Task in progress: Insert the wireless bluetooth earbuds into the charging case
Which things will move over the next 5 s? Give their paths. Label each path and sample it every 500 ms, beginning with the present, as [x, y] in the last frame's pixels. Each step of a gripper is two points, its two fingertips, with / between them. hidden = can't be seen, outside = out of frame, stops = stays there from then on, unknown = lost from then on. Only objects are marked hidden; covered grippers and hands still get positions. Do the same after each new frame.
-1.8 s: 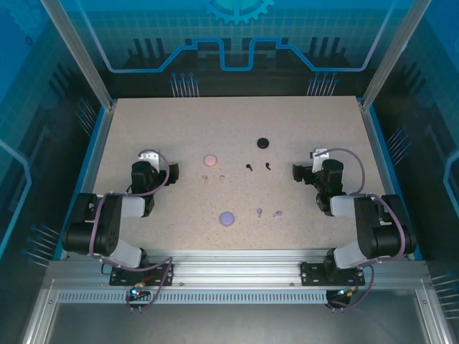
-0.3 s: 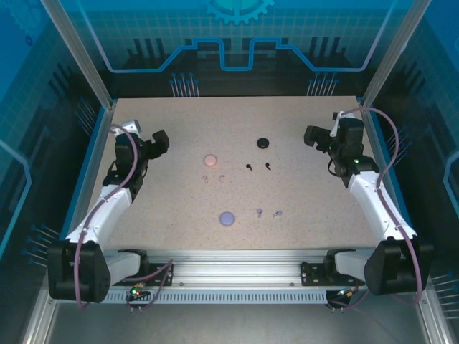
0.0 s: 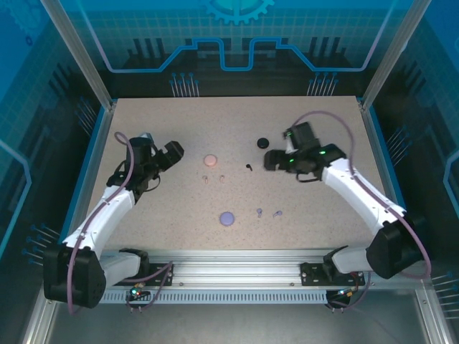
purple charging case: [227, 219] [227, 219] [227, 219] [227, 219] [227, 219] [227, 216] [231, 198] [232, 172] [223, 168] [219, 168] [218, 168]
robot's left gripper: [159, 162]/[178, 149] [165, 175]/[182, 159] [160, 174]/[178, 158] [158, 174]/[176, 158] [158, 174]/[176, 158] [160, 176]/[178, 160] [173, 187]/[186, 172] [200, 186]/[212, 178] [207, 181]/[216, 177] [211, 175]/[218, 172] [214, 172]/[217, 171]
robot's right gripper: [269, 162]/[290, 164] [223, 212]/[246, 212] [215, 219]/[237, 222] [219, 217]/[239, 220] [220, 218]/[237, 220] [221, 218]/[233, 220] [227, 190]/[237, 194] [226, 166]/[234, 173] [216, 166]/[224, 173] [212, 167]/[220, 175] [211, 167]/[219, 174]

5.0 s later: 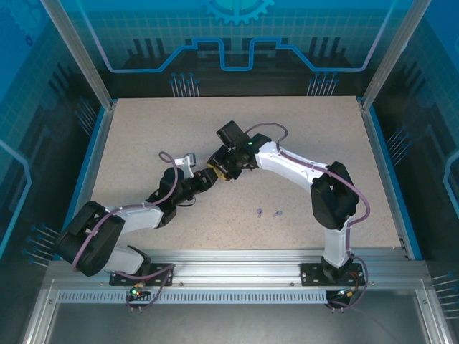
purple charging case: [218, 168] [218, 168] [218, 169] [219, 170] [225, 172] [230, 173] [230, 174] [231, 173] [232, 172] stops
robot's left gripper: [214, 172]/[217, 171] [214, 172]/[217, 171] [214, 172]/[217, 171] [215, 172]/[218, 171] [226, 174]/[229, 174] [230, 175]/[232, 175] [229, 177]/[231, 177] [229, 175]/[231, 175] stops
robot's right gripper: [211, 167]/[219, 174] [211, 166]/[219, 174] [211, 167]/[219, 174] [209, 162]/[224, 176] [246, 154]/[263, 164] [241, 173]/[253, 171] [236, 175]/[247, 174] [239, 175]/[250, 174] [241, 173]/[247, 172] [237, 172]/[243, 172] [236, 172]/[236, 172]

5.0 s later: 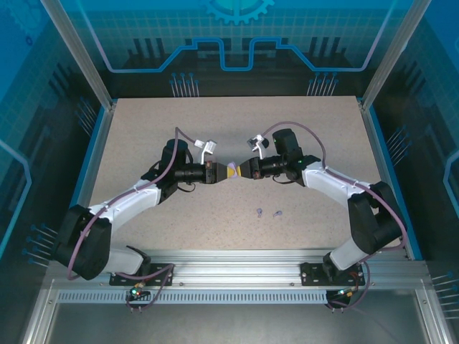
purple charging case: [232, 170] [235, 157] [239, 160] [240, 163] [238, 165] [238, 165] [236, 167] [222, 156] [211, 144] stops
robot's left gripper: [231, 173]/[233, 173] [217, 164]/[230, 163] [217, 167]/[228, 169] [228, 166]/[234, 167] [234, 167]/[238, 168] [235, 168]/[238, 168] [236, 169]/[238, 170] [222, 163]/[224, 164] [209, 145]/[213, 147] [210, 146]/[214, 148] [212, 147]/[216, 149]
robot's right gripper: [236, 172]/[236, 172] [241, 159]/[241, 159] [250, 160]/[250, 160] [244, 162]/[244, 162] [241, 162]/[241, 162] [241, 162]/[241, 162] [242, 161]/[246, 159] [256, 170]/[268, 169] [253, 201]/[266, 201] [254, 209]/[265, 210] [256, 212]/[265, 212]

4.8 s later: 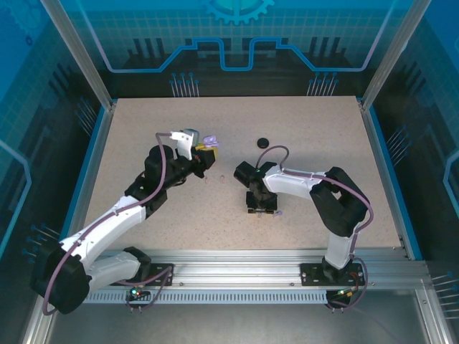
purple charging case: [210, 142] [212, 143] [214, 144] [216, 146] [218, 147] [222, 145] [229, 145] stops
robot's left gripper: [211, 147]/[215, 149] [212, 148]/[216, 149] [215, 149]/[218, 151] [216, 150]/[220, 152] [218, 154]/[222, 157] [222, 149]/[226, 153] [229, 149]/[233, 153] stops
robot's right gripper: [256, 211]/[265, 212] [256, 211]/[264, 212] [256, 211]/[263, 212] [258, 211]/[261, 211] [259, 201]/[261, 201] [253, 153]/[256, 153] [246, 138]/[249, 137] [234, 140]/[236, 138] [232, 144]/[235, 143] [231, 144]/[233, 143] [233, 141]/[235, 140]

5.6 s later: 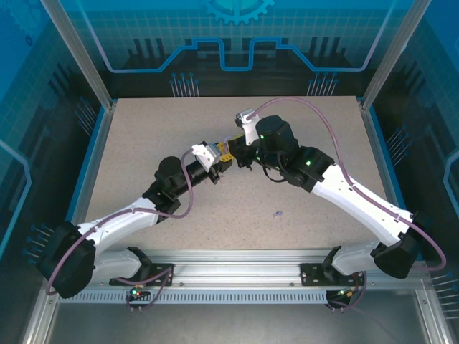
purple earbud: [278, 214] [278, 214] [278, 214] [278, 214] [278, 214] [277, 213] [274, 210] [271, 207] [270, 207] [271, 208] hidden
robot's right gripper: [230, 142]/[233, 141] [230, 145]/[232, 144] [225, 150]/[238, 143] [281, 140]/[298, 145] [285, 198]/[298, 209] [277, 207]/[287, 217] [275, 208]/[282, 216] [274, 208]/[278, 212] [271, 205]/[275, 207] [270, 203]/[274, 205] [265, 167]/[269, 169]

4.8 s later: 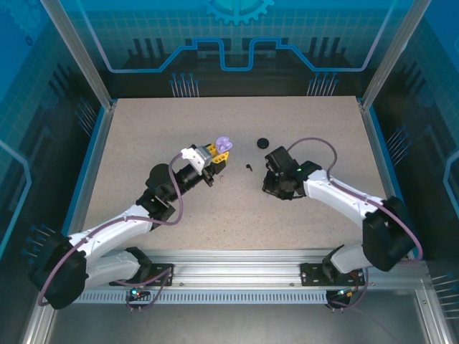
purple charging case: [223, 144] [225, 139] [231, 135] [233, 135] [235, 135] [235, 135] [236, 136] [239, 142] [242, 148] [244, 152] [245, 156]
purple earbud: [222, 148] [224, 142] [229, 139] [232, 139] [233, 138] [234, 138] [235, 140] [238, 145] hidden hidden hidden
purple earbud: hidden hidden hidden hidden [239, 135] [238, 136] [240, 138] [243, 143] hidden hidden hidden
robot's left gripper: [223, 147]/[227, 152] [224, 142]/[228, 146] [231, 139]/[235, 144] [234, 139]/[238, 143] [235, 137]/[239, 142] [235, 138]/[239, 142] [236, 138]/[240, 142] [239, 147]/[243, 152] [242, 151]/[245, 155] [242, 152]/[245, 156] [246, 159]/[249, 162]
robot's right gripper: [267, 188]/[272, 190] [262, 135]/[266, 136] [252, 118]/[256, 119] [242, 125]/[245, 125] [240, 131]/[243, 131] [239, 133]/[244, 131] [241, 131]/[253, 128] [241, 114]/[244, 114] [236, 135]/[238, 135] [263, 137]/[276, 140] [273, 146]/[285, 150]

